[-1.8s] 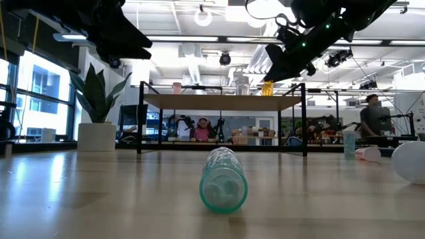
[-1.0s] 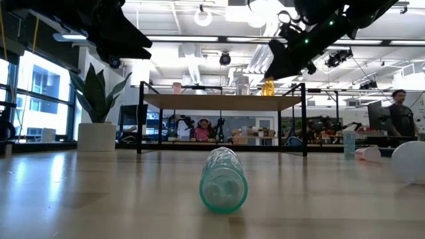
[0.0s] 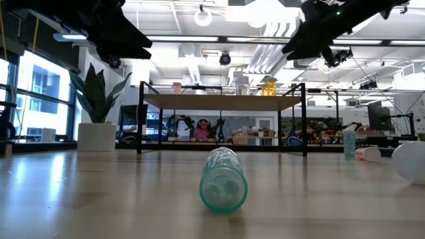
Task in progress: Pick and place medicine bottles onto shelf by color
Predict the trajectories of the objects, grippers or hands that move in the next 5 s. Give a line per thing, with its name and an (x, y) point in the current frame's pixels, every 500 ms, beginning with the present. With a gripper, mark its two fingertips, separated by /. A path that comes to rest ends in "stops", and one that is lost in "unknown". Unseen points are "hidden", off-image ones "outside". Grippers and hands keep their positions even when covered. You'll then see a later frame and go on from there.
small teal pill bottle: (349, 143) (349, 143) (349, 143) (349, 143) (349, 143) (349, 143) (349, 143) (349, 143) (349, 143) (349, 143) (343, 133)
robot's right gripper: (282, 53)/(286, 60) (314, 76)/(320, 81) (342, 91)/(349, 94) (352, 105)/(359, 106) (345, 118)/(354, 119) (339, 116)/(350, 117) (340, 121)/(353, 122) (339, 131)/(353, 131) (342, 134)/(352, 133) (344, 134)/(351, 133) (337, 123)/(343, 123)

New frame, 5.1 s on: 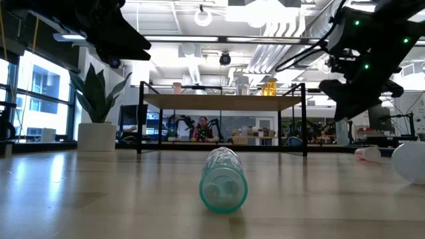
small teal pill bottle: (342, 131) (315, 116) (264, 80) (223, 48) (217, 67) (211, 86) (213, 87) (214, 89) stops
robot's right gripper: (336, 121)/(342, 120) (311, 102)/(317, 104) (265, 63)/(268, 69) (224, 36)/(228, 40) (216, 43)/(220, 46) (208, 78)/(212, 79) (211, 83)/(215, 85) (212, 85)/(217, 86) (211, 84)/(218, 86) (210, 78)/(217, 80) (224, 57)/(230, 61)

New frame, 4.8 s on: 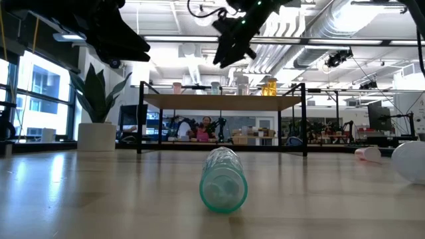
robot's right gripper: (214, 64)/(220, 68) (244, 58)/(247, 62) (282, 72)/(281, 77) (312, 74)/(308, 83) (377, 42)/(362, 60) outside outside outside outside outside outside

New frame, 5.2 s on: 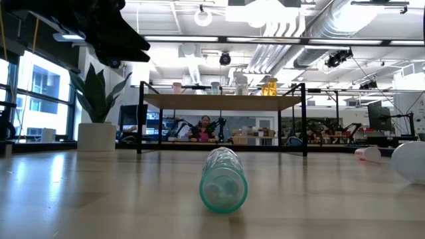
robot's left gripper: (149, 59)/(149, 49) (149, 59)/(149, 49) (149, 58)/(149, 49) (149, 58)/(149, 49) (149, 59)/(149, 49) (151, 75)/(151, 69) (154, 74)/(154, 68) (154, 74)/(154, 68) (154, 74)/(154, 68) (156, 71)/(155, 66) (161, 63)/(158, 60)
robot's right gripper: outside outside outside outside outside outside outside outside outside outside (327, 60)/(317, 62)

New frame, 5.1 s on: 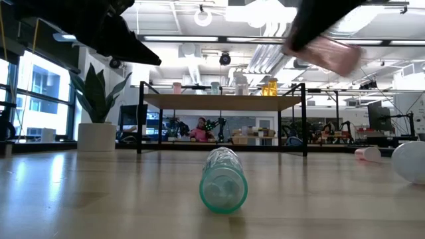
pink pill bottle: (321, 52) (239, 3) (222, 17) (209, 12) (211, 11) (222, 12) (233, 11) (241, 9) (236, 1) (230, 0) (228, 0)
robot's left gripper: (161, 63)/(158, 60) (161, 60)/(157, 60) (155, 33)/(145, 31) (152, 16)/(144, 25) (169, 17)/(168, 43) (198, 10)/(198, 41) outside/(212, 16) (220, 1)/(222, 18) outside outside outside
robot's right gripper: (292, 47)/(286, 50) outside/(221, 6) (203, 17)/(208, 25) (188, 10)/(194, 20) (187, 14)/(194, 23) (192, 12)/(199, 22) (212, 20)/(220, 28) (223, 17)/(229, 26) (217, 6)/(224, 15) outside outside

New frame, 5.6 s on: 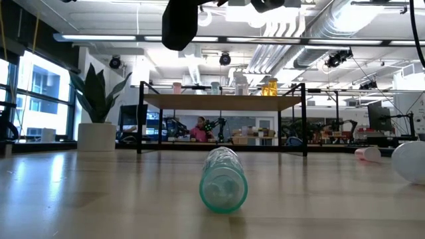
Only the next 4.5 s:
pink pill bottle: (226, 0) (225, 2) (226, 8) (240, 27) (230, 26) (206, 12) (186, 1) (184, 1) (195, 3) (212, 2)
robot's left gripper: outside outside outside/(243, 5) (238, 28)/(244, 30) (276, 23)/(281, 16) (233, 10)/(234, 2) outside outside outside outside
robot's right gripper: outside outside/(222, 1) outside outside (270, 5)/(272, 10) (303, 27)/(304, 31) (245, 23)/(247, 28) (209, 20)/(211, 27) (201, 21)/(203, 29) (201, 18)/(203, 27)

